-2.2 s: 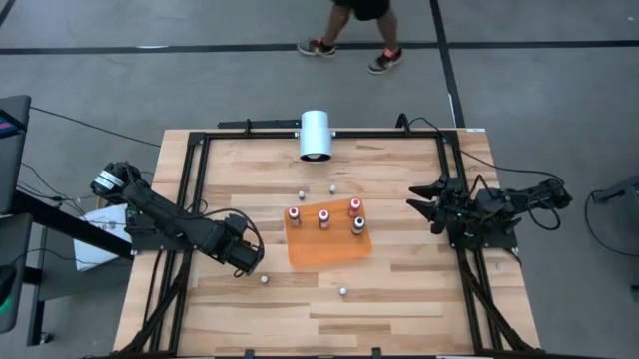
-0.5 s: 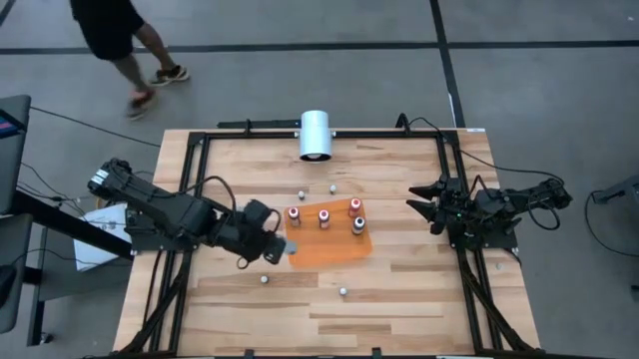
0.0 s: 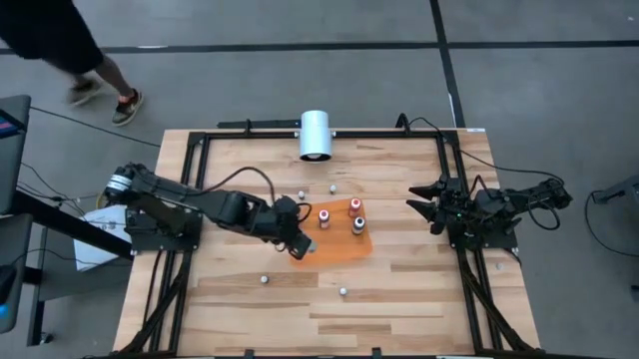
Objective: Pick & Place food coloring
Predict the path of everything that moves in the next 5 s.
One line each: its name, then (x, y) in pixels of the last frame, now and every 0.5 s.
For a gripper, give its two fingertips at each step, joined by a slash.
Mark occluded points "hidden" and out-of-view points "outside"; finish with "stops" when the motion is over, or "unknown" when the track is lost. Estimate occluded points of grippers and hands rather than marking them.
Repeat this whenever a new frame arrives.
robot's left gripper: (299, 234)/(304, 238) (298, 230)/(303, 236) (297, 230)/(302, 236) (294, 236)/(299, 242) (294, 234)/(300, 241) (293, 233)/(300, 241) (289, 231)/(295, 238) (289, 227)/(296, 234) (286, 220)/(293, 228) (303, 214)/(310, 223) (299, 217)/(306, 226)

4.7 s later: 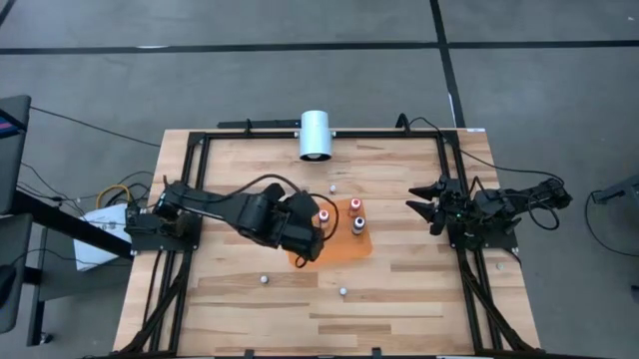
robot's left gripper: (300, 211)/(308, 221) (298, 223)/(305, 232) (301, 190)/(308, 199) (296, 155)/(302, 163) (306, 167)/(310, 176) (292, 187)/(297, 194) (295, 187)/(300, 194) (297, 191)/(302, 198) stops

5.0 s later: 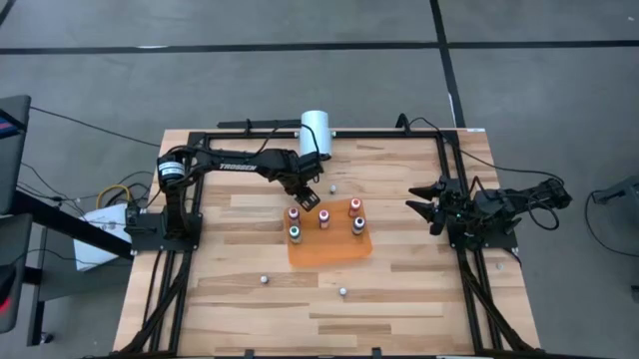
small white-capped vial: (301, 195) (301, 195) (301, 195) (302, 196) (304, 198) (305, 198) (307, 196) (309, 192) (310, 194) (313, 224) (315, 242)
robot's left gripper: (300, 191)/(306, 197) (300, 191)/(306, 197) (300, 189)/(305, 196) (300, 191)/(303, 194) (300, 194)/(302, 196) (301, 193)/(301, 194) (303, 189)/(303, 189) (301, 183)/(301, 183) (302, 181)/(302, 182) (304, 210)/(304, 210) (312, 241)/(312, 241)

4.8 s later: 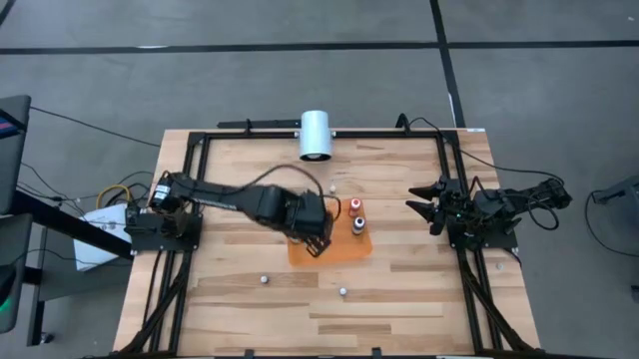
small white-capped vial: (315, 242) hidden hidden hidden hidden hidden hidden (295, 253) stops
robot's left gripper: (308, 227)/(308, 227) (310, 257)/(310, 257) (300, 254)/(300, 254) (296, 251)/(296, 251) (293, 252)/(293, 252) (292, 248)/(296, 252) (286, 243)/(291, 248) (296, 225)/(302, 231) (314, 189)/(319, 196) (327, 171)/(331, 177) (327, 173)/(331, 178)

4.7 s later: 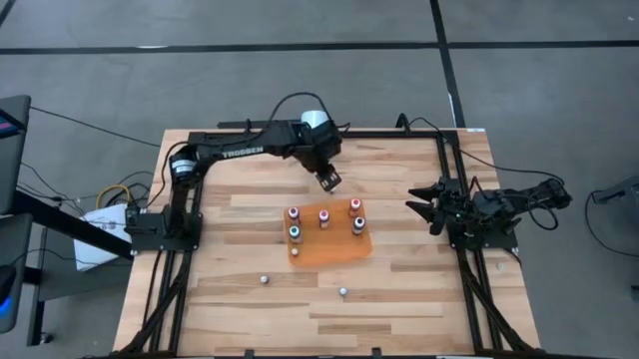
small white-capped vial: (332, 189) (332, 189) (332, 189) (333, 190) (335, 191) (337, 192) (340, 194) (340, 194) (343, 194) stops
robot's left gripper: (327, 171)/(331, 176) (331, 182)/(335, 187) (334, 181)/(338, 186) (330, 179)/(335, 184) (328, 185)/(333, 189) (330, 184)/(335, 188) (333, 188)/(336, 191) (333, 189)/(336, 191) (334, 189)/(335, 190) (339, 184)/(341, 185) (343, 184)/(345, 187)

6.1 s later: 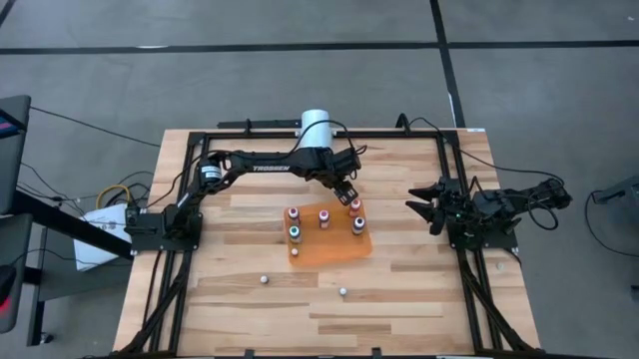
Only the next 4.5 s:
robot's left gripper: (339, 178)/(346, 187) (339, 180)/(346, 188) (339, 179)/(346, 187) (337, 183)/(345, 191) (340, 183)/(347, 191) (340, 181)/(347, 189) (347, 174)/(354, 182) (352, 167)/(358, 175) (337, 141)/(345, 147) (310, 128)/(320, 134)
robot's right gripper: (406, 202)/(408, 191) (406, 202)/(408, 191) (406, 202)/(408, 191) (406, 202)/(408, 191) (406, 202)/(408, 191) (406, 202)/(408, 191) (406, 201)/(408, 191) (408, 189)/(413, 180) (398, 198)/(401, 193) (385, 191)/(388, 184)

